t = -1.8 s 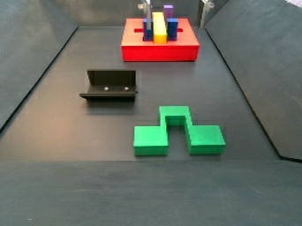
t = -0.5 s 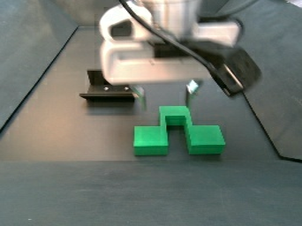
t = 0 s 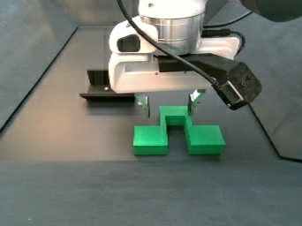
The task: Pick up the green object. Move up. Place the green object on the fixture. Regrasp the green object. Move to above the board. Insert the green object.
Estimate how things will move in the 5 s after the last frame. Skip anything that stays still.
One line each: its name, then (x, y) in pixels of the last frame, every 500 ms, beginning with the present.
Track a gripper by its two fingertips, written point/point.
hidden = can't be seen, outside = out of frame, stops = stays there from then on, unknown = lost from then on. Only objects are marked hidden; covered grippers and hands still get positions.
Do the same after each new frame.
green arch-shaped block: (178, 132) (178, 132) (179, 132) (181, 132) (184, 129) (182, 124) (179, 117) (182, 106) (167, 101) (139, 73) (119, 59)
gripper: (148, 114)/(187, 112) (150, 110)/(190, 109) (156, 114)/(195, 112) (166, 119)/(183, 118) (168, 115)/(184, 115) (166, 110)/(183, 110) (164, 106)/(181, 106) (167, 91)/(185, 91) (153, 88)/(171, 87) (127, 57)/(145, 57) (109, 37)/(128, 38)

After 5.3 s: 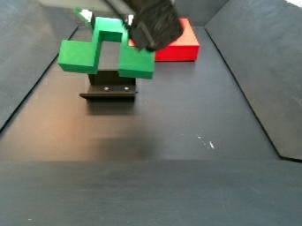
green arch-shaped block: (108, 50) (101, 54) (96, 57) (101, 68) (102, 75) stops
gripper: (102, 32)/(121, 34) (94, 34)/(112, 35) (89, 38)/(106, 39) (96, 53)/(111, 53) (90, 54)/(118, 56) (83, 35)/(121, 39) (89, 18)/(126, 25) (84, 16)/(120, 23) (75, 21)/(111, 27) (69, 19)/(104, 24) (69, 21)/(105, 22)

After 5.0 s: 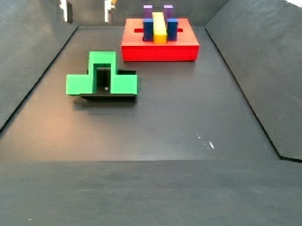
green arch-shaped block: (102, 77) (102, 77) (102, 77) (102, 77) (102, 76) (104, 75) (104, 74) (103, 74) (100, 62) hidden hidden
gripper: (69, 21)/(105, 22) (77, 37)/(113, 35) (82, 42)/(116, 41) (83, 54)/(117, 52) (87, 62)/(120, 59) (94, 64)/(109, 62) (96, 64)/(111, 62) (95, 62)/(110, 60) (91, 50)/(107, 49) outside outside

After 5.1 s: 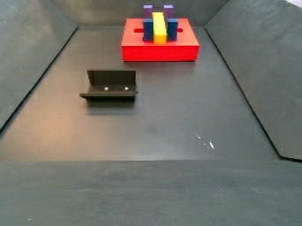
green arch-shaped block: hidden hidden hidden hidden hidden hidden (157, 2) (157, 3) (157, 4) (159, 7) (160, 9)

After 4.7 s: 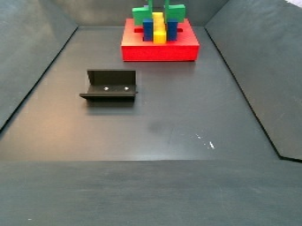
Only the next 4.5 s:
green arch-shaped block: (159, 8) (160, 10) (160, 13) (160, 15) (160, 17) (159, 18) (159, 18) (159, 20) (158, 23) (158, 27)
gripper: outside (153, 0)/outside (152, 3)/(164, 2) (152, 3)/(164, 3) (152, 7)/(164, 7) (152, 9)/(164, 8) (152, 8)/(163, 7) (151, 9)/(163, 8) (150, 13)/(161, 12) (151, 21)/(162, 20)

